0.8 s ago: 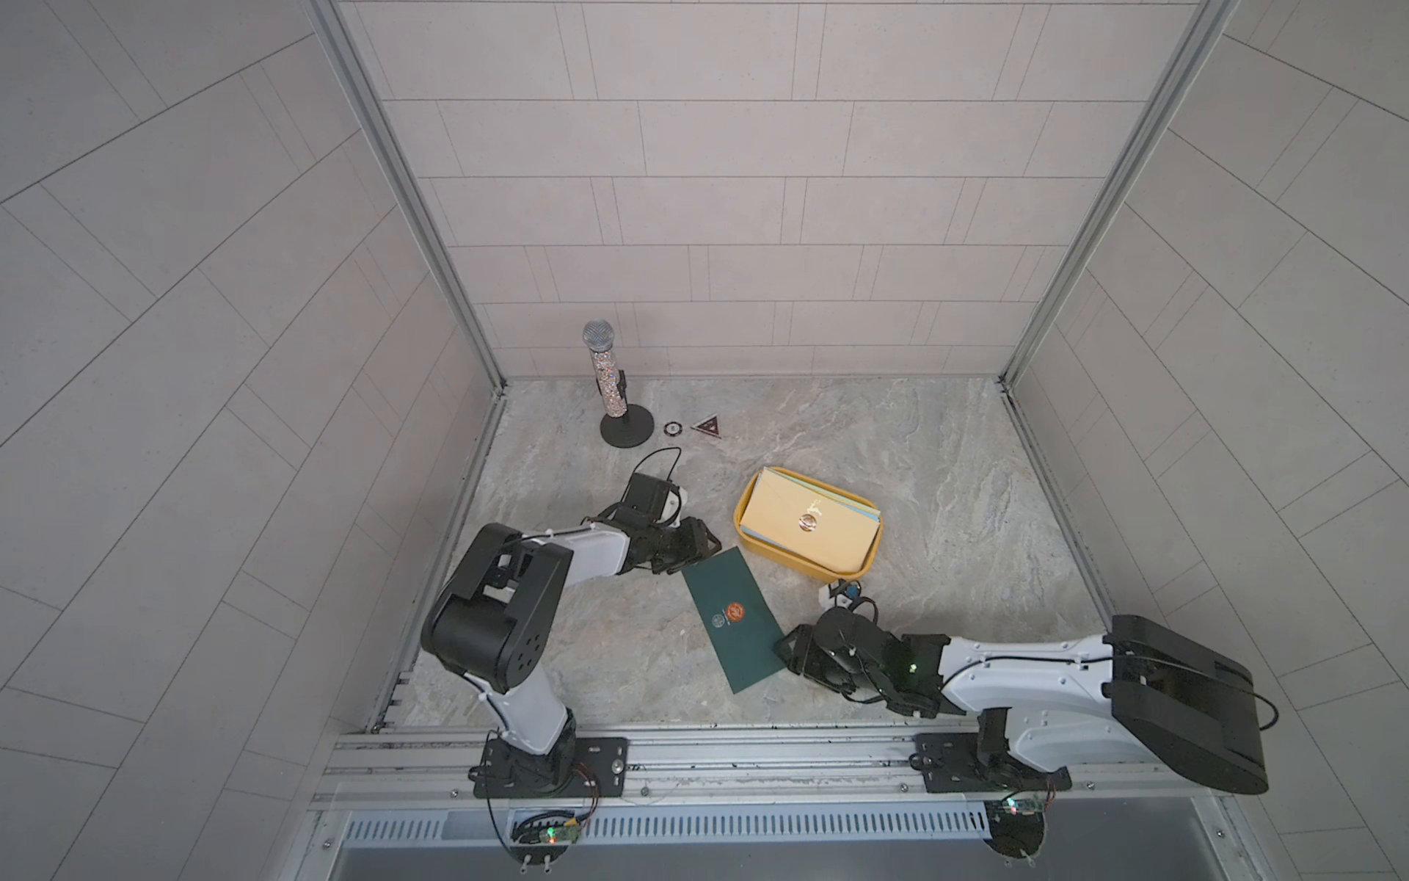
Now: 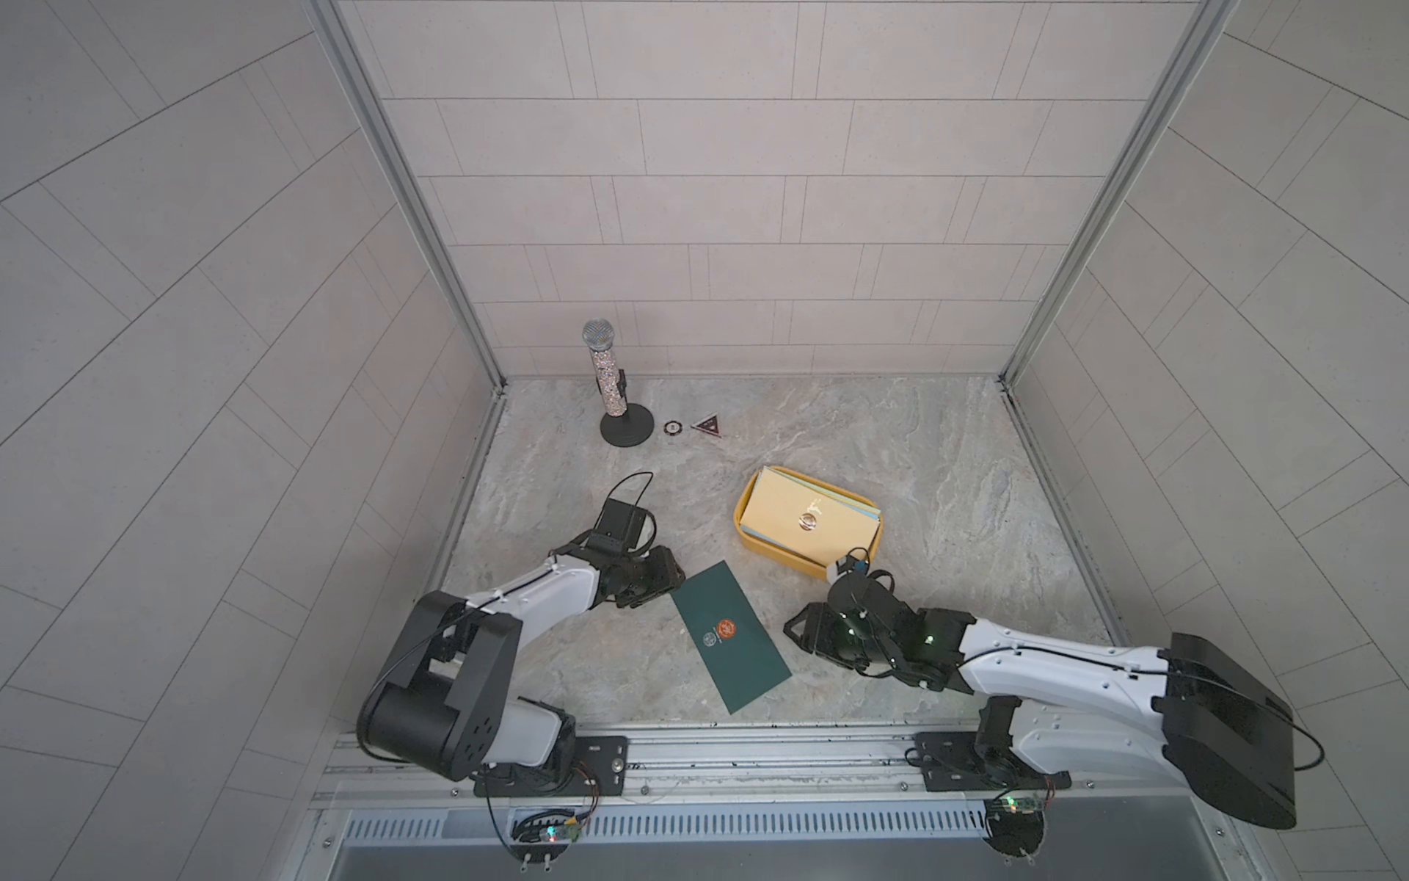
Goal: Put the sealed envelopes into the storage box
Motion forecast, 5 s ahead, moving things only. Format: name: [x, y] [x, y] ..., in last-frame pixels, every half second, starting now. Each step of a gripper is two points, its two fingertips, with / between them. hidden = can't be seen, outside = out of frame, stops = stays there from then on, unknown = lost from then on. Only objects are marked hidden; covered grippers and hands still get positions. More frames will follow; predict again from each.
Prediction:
dark green sealed envelope: [731, 637] [729, 637] [711, 619] [702, 617] [702, 619] [715, 635] [727, 644] [737, 621] [733, 578] [730, 535] [720, 519]
left gripper: [674, 588]/[685, 575] [680, 568]/[694, 555] [685, 573]/[698, 559] [665, 599]/[676, 584] [665, 599]/[676, 586] [667, 599]/[678, 585] [668, 600]/[679, 585] [666, 601]/[677, 583] [673, 578]/[683, 556] [680, 555]/[689, 528] [685, 541]/[695, 518]
right gripper: [795, 641]/[784, 628] [784, 689]/[777, 676] [753, 661]/[744, 648] [755, 623]/[746, 608] [757, 626]/[748, 610] [763, 629]/[755, 617] [770, 628]/[761, 618] [777, 603]/[768, 592] [776, 567]/[766, 554] [775, 532]/[765, 517] [769, 519]/[758, 505]

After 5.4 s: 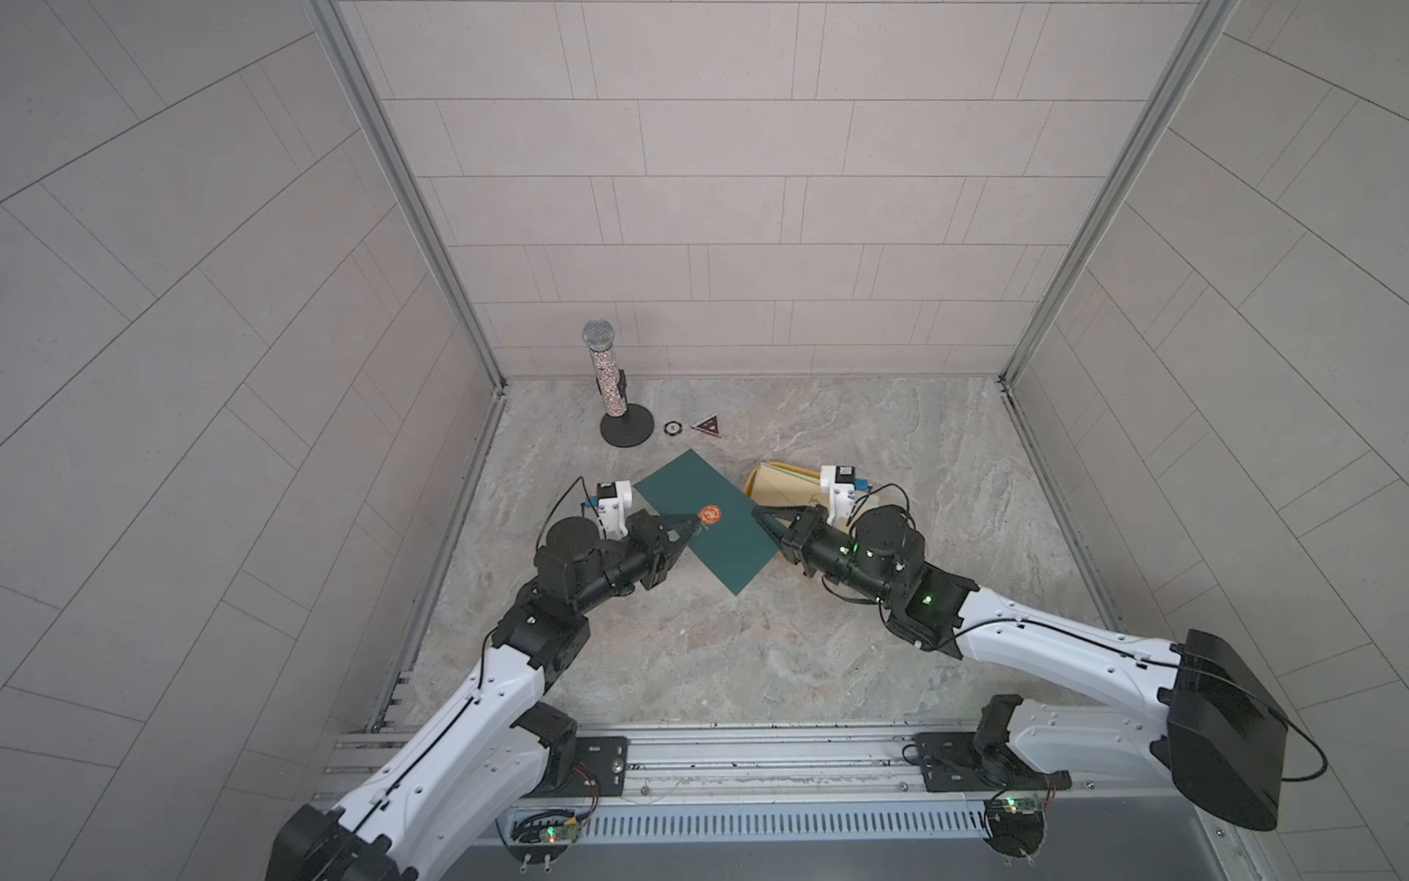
dark green sealed envelope: [709, 520] [737, 480] [769, 450] [806, 487] [810, 514] stops
left gripper: [689, 535]/[700, 518] [721, 497]/[734, 481] [754, 468]/[770, 454] [789, 497]/[804, 492] [799, 512]/[815, 510] [798, 507]/[814, 503] [741, 518]/[756, 500] [610, 531]/[655, 506] [540, 525]/[624, 522] [531, 511]/[611, 501] [529, 501]/[608, 488]
right gripper: [762, 522]/[751, 509] [840, 568]/[831, 544] [908, 609]/[902, 576] [915, 616]/[908, 584] [917, 620]/[908, 590] [915, 622]/[906, 593] [915, 602]/[909, 570] [925, 571]/[926, 532] [936, 562]/[941, 522] [924, 533]/[933, 497] [914, 525]/[925, 491]

